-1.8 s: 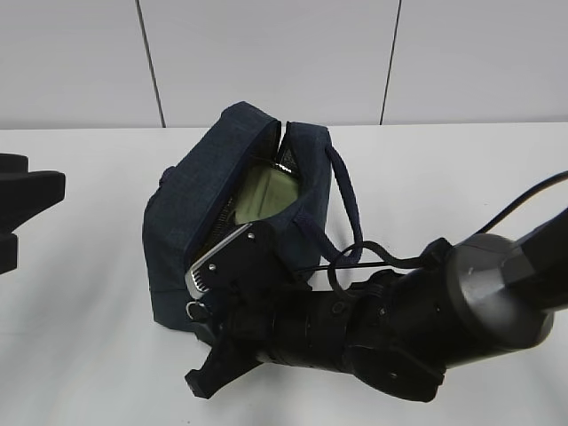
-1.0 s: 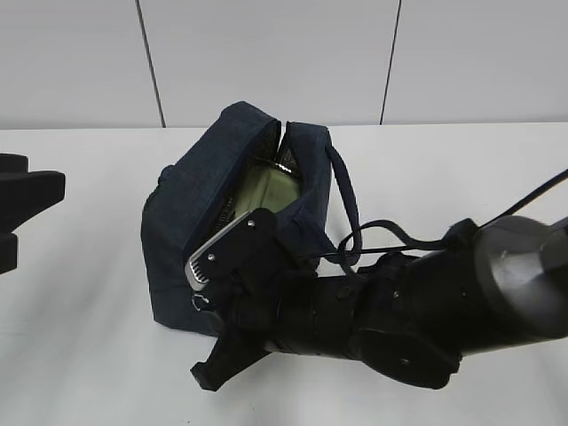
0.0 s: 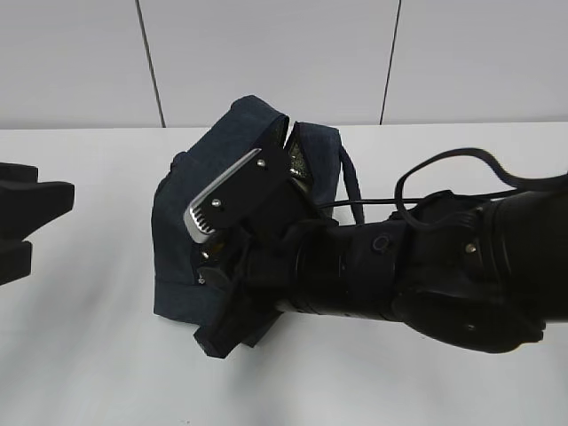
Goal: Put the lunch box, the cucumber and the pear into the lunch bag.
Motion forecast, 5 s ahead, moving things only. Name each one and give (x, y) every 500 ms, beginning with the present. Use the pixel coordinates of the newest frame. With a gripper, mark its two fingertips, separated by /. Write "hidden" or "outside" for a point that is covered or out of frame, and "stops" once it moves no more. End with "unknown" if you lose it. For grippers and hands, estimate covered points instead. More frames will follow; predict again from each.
robot's left gripper: (45, 184)/(69, 193) (50, 190)/(75, 200) (50, 190)/(75, 200) (63, 205)/(86, 215) (84, 236)/(104, 252) (129, 276)/(144, 297) (142, 247)/(157, 267) (160, 263)/(169, 278) (180, 266)/(181, 267) stops
robot's right gripper: (205, 271)/(205, 271) (216, 320)/(216, 320) (202, 292)/(202, 292) (199, 280)/(199, 280) (187, 263)/(187, 263) (186, 262)/(186, 262) (185, 261)/(185, 261) (185, 261)/(185, 261) (184, 260)/(184, 260) (186, 249)/(186, 249) (207, 217)/(207, 217)

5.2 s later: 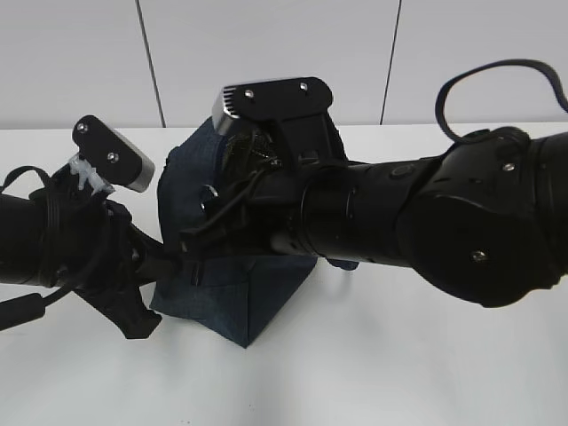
robot's left gripper: (182, 266)/(182, 266) (182, 266)/(183, 266) (183, 268)/(184, 268) (184, 270)/(185, 270) (186, 273)/(186, 273) (187, 273)/(187, 274) (184, 284)/(185, 284) stops
robot's right gripper: (213, 211)/(213, 211) (218, 182)/(218, 182) (234, 167)/(234, 167) (268, 141)/(268, 141) (266, 115)/(266, 115) (267, 115)/(267, 115) (284, 101)/(284, 101) (279, 86)/(279, 86) (270, 88)/(270, 88) (297, 111)/(297, 111) (301, 128)/(301, 128)

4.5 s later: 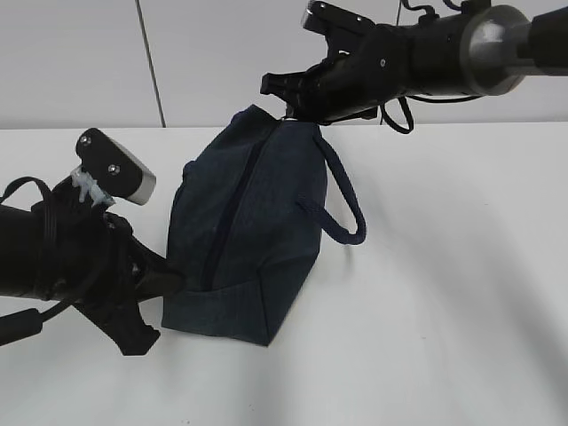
robot's left gripper: (184, 283)/(184, 283) (183, 280)/(183, 280) (178, 277)/(188, 290) (168, 252)/(188, 270) (149, 276)/(168, 297) (76, 256)/(101, 273) (5, 266)/(27, 289) outside outside stops
robot's right gripper: (296, 110)/(296, 110) (301, 128)/(301, 128) (291, 124)/(314, 127) (291, 80)/(325, 81) (301, 74)/(332, 72) (308, 93)/(342, 90) (393, 187)/(426, 179) (566, 294)/outside outside stops

